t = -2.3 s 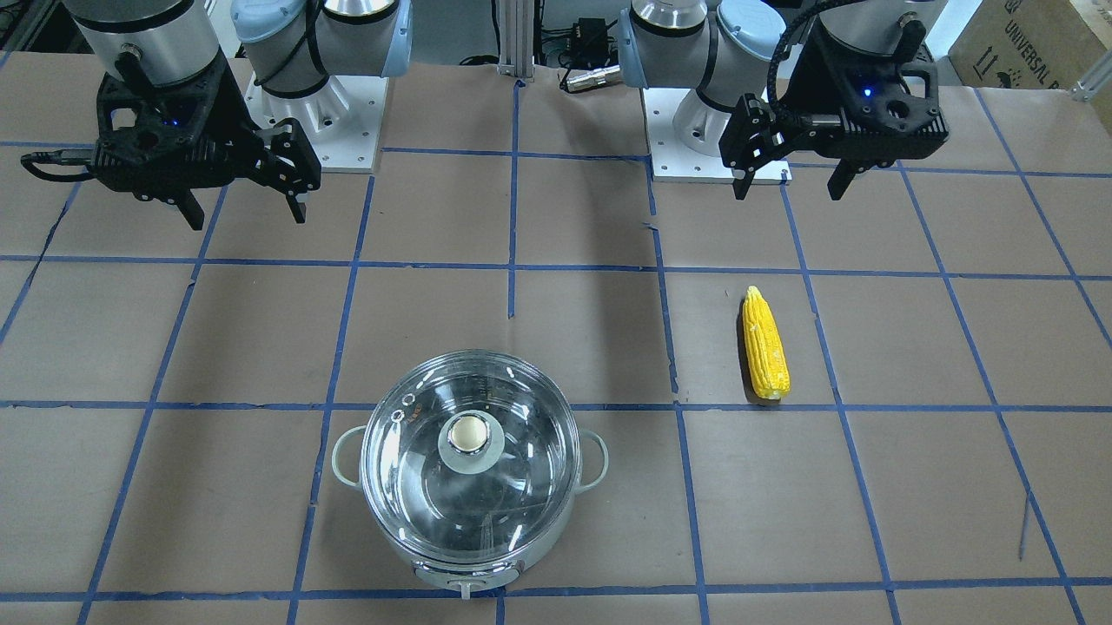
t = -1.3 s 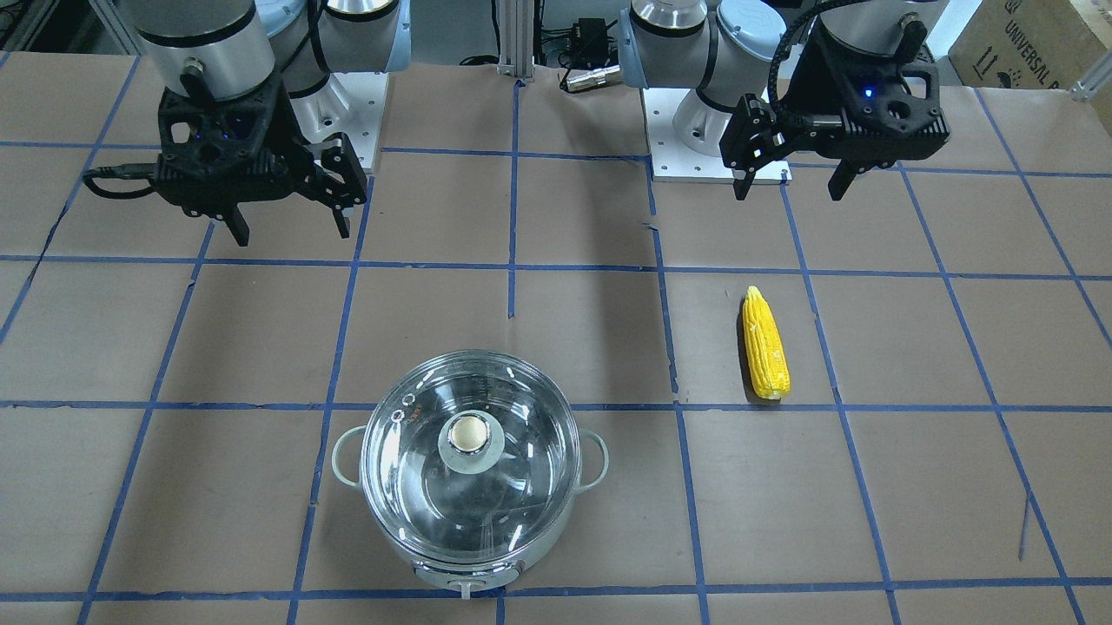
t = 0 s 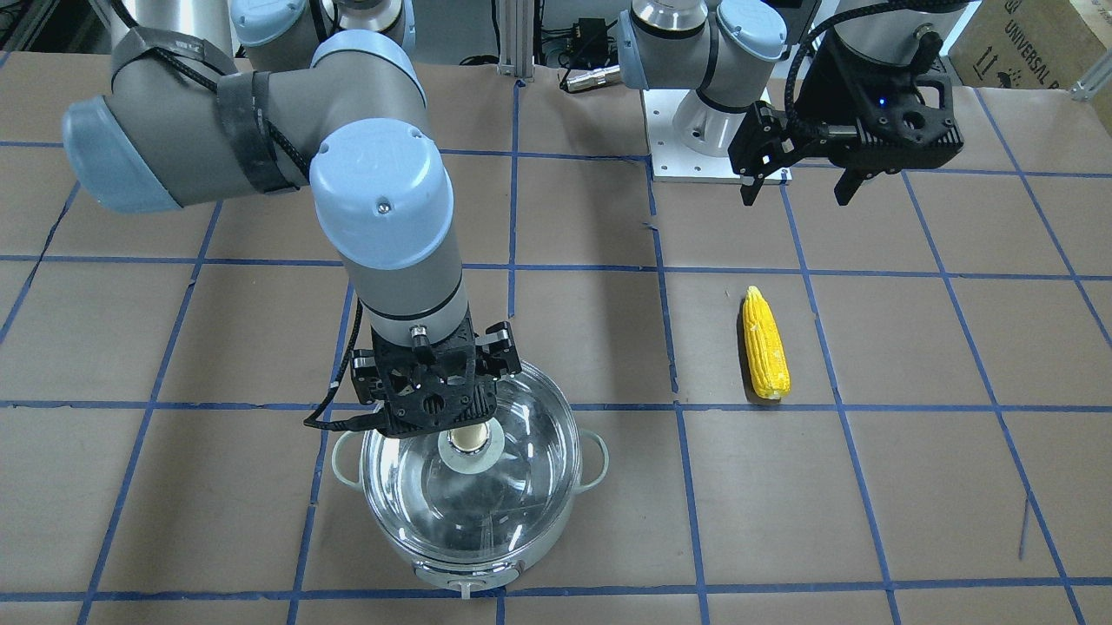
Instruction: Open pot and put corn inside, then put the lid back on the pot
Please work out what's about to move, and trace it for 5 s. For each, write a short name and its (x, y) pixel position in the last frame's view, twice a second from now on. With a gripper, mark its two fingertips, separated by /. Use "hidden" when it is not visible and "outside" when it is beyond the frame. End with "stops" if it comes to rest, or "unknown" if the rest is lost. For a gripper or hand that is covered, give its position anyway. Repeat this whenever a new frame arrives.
glass pot lid with knob: (469, 455) (469, 455) (469, 455) (469, 455) (469, 455) (469, 455) (468, 456) (465, 457) (451, 461) (413, 471) (360, 480)
robot's left gripper: (834, 201)/(749, 201) (835, 204)/(749, 204) (834, 204)/(748, 205) (833, 204)/(748, 204) (833, 204)/(747, 205) (833, 204)/(747, 205) (833, 204)/(747, 205) (833, 204)/(747, 204) (833, 207)/(747, 207) (837, 238)/(757, 235) (814, 292)/(744, 286)
robot's right gripper: (498, 395)/(418, 411) (511, 401)/(434, 418) (509, 410)/(433, 426) (513, 425)/(437, 442) (510, 429)/(439, 444) (502, 430)/(442, 443) (490, 431)/(443, 441) (488, 434)/(445, 443) (480, 434)/(436, 444) (448, 445)/(402, 454) (376, 454)/(325, 462)

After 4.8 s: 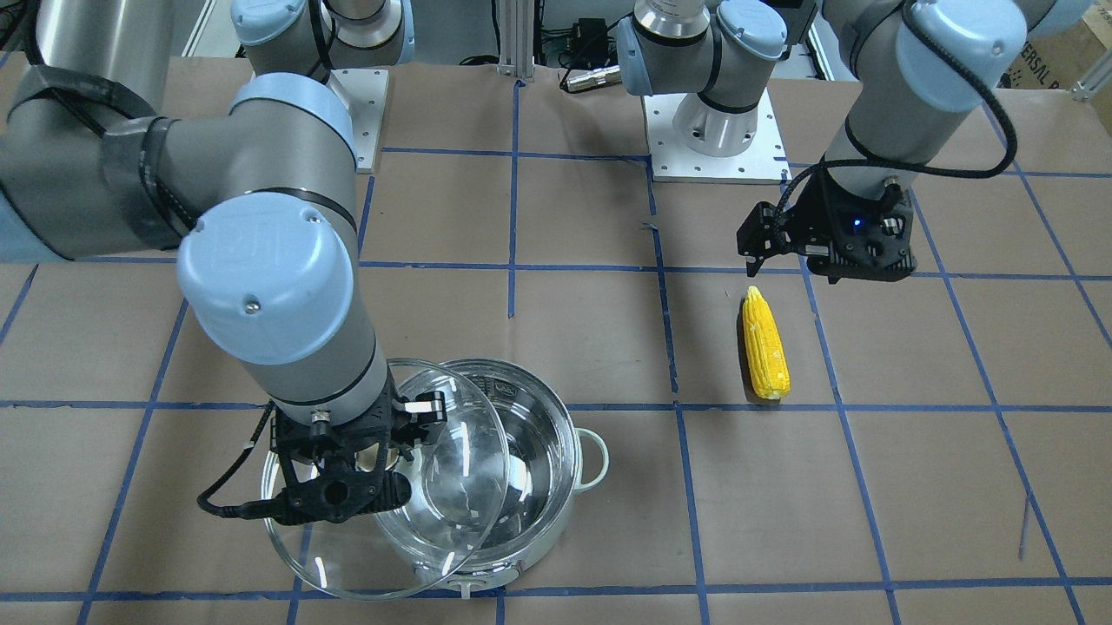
glass pot lid with knob: (387, 477) (305, 485) (222, 492) (150, 498) (134, 496) (124, 495) (123, 495) (122, 495) (124, 495) stops
yellow corn cob: (763, 344) (763, 344) (763, 344) (762, 344) (759, 345) (734, 354) (681, 372) (622, 395) (535, 436) (486, 462) (476, 470)
robot's left gripper: (825, 278)/(752, 272) (803, 324)/(740, 316) (795, 354)/(736, 345) (785, 366)/(737, 359) (769, 366)/(746, 365) (758, 370)/(739, 370) (720, 382)/(699, 383) (636, 422)/(612, 421) (544, 466)/(518, 464) (491, 479)/(466, 475) (494, 489)/(453, 483)
robot's right gripper: (402, 452)/(353, 460) (314, 460)/(257, 467) (226, 470)/(166, 477) (164, 476)/(103, 481) (138, 476)/(78, 479) stops

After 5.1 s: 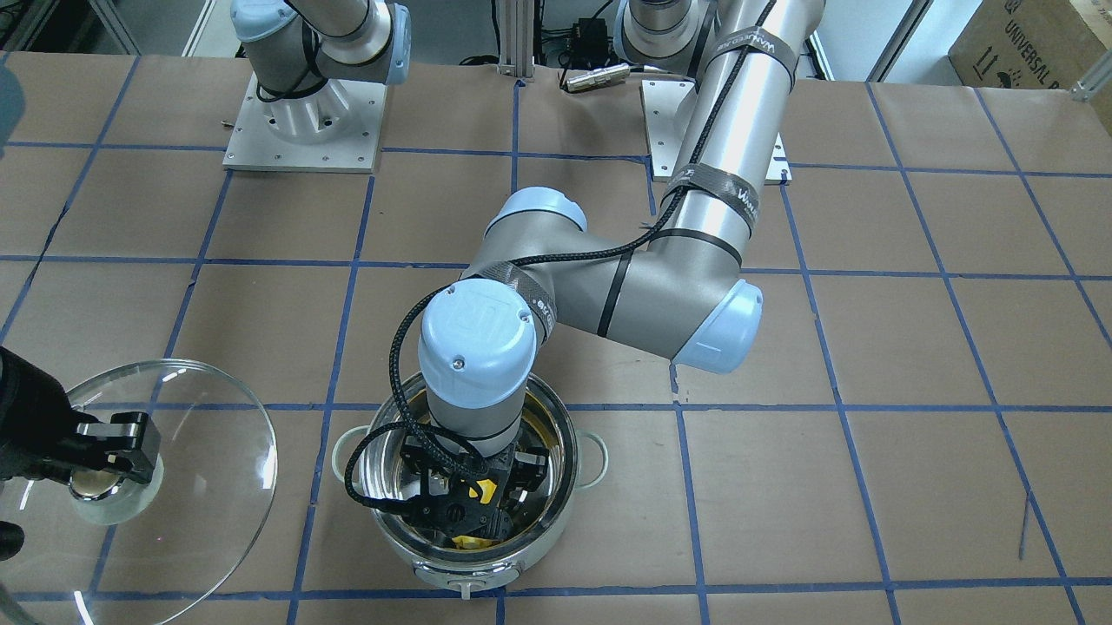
glass pot lid with knob: (132, 493) (161, 492) (190, 492) (326, 480) (403, 468) (412, 457) (424, 451) (438, 448) (449, 445) stops
robot's left gripper: (501, 491)/(449, 483) (538, 487)/(457, 475) (667, 409)/(579, 400) (775, 297)/(690, 296) (809, 254)/(723, 254) (827, 247)/(739, 249) (831, 249)/(744, 252) (833, 249)/(746, 251) (830, 249)/(742, 250) stops
robot's right gripper: (143, 471)/(82, 475) (155, 467)/(94, 471) (256, 466)/(197, 469) (399, 444)/(348, 451) (423, 432)/(377, 440) (428, 424)/(382, 430) (445, 423)/(400, 428) (459, 421)/(416, 425) (472, 423)/(429, 426) stops

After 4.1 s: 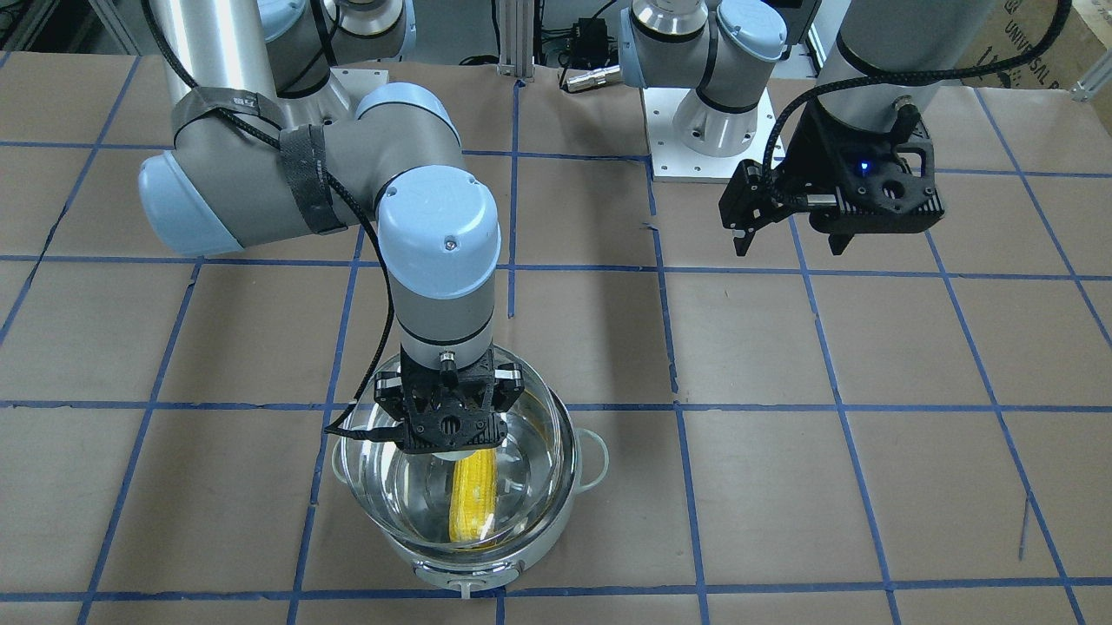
glass pot lid with knob: (452, 444) (455, 445) (458, 446) (461, 446) (467, 444) (469, 446) (470, 451) (472, 460) stops
robot's right gripper: (473, 424)/(430, 427) (476, 424)/(433, 427) (479, 423)/(436, 426) (483, 424)/(439, 426) (488, 424)/(445, 426) (490, 425)/(448, 427) (495, 436)/(451, 437) stops

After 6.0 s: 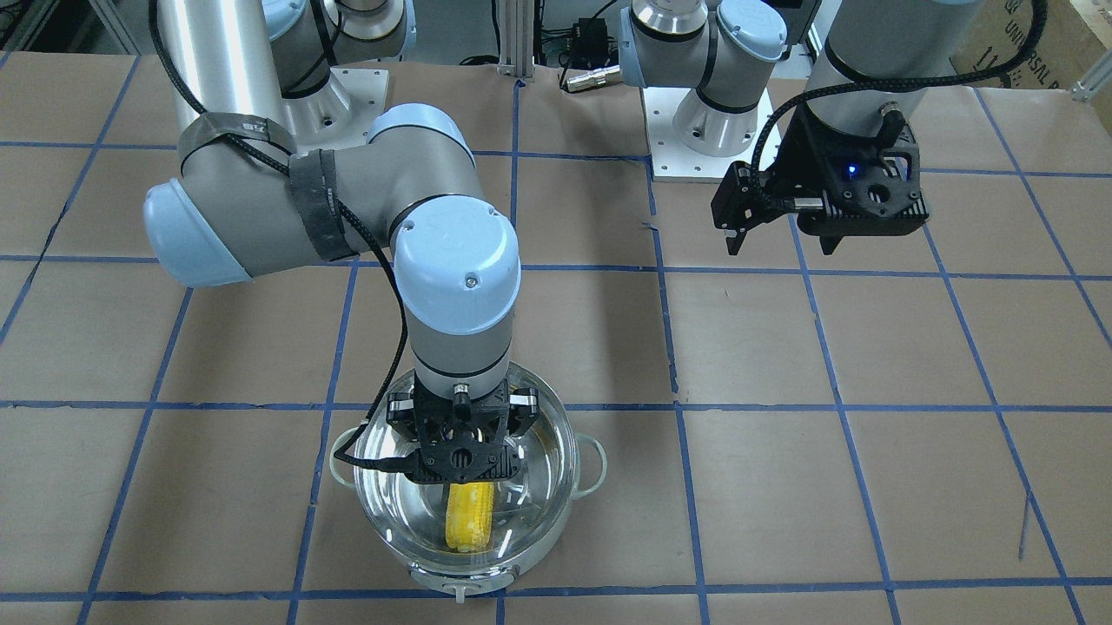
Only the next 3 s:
robot's right gripper: (484, 444)/(439, 445) (431, 450)/(340, 450) (338, 405)/(243, 408) (295, 279)/(205, 284) (305, 231)/(219, 234) (304, 214)/(216, 217) (291, 188)/(196, 192)

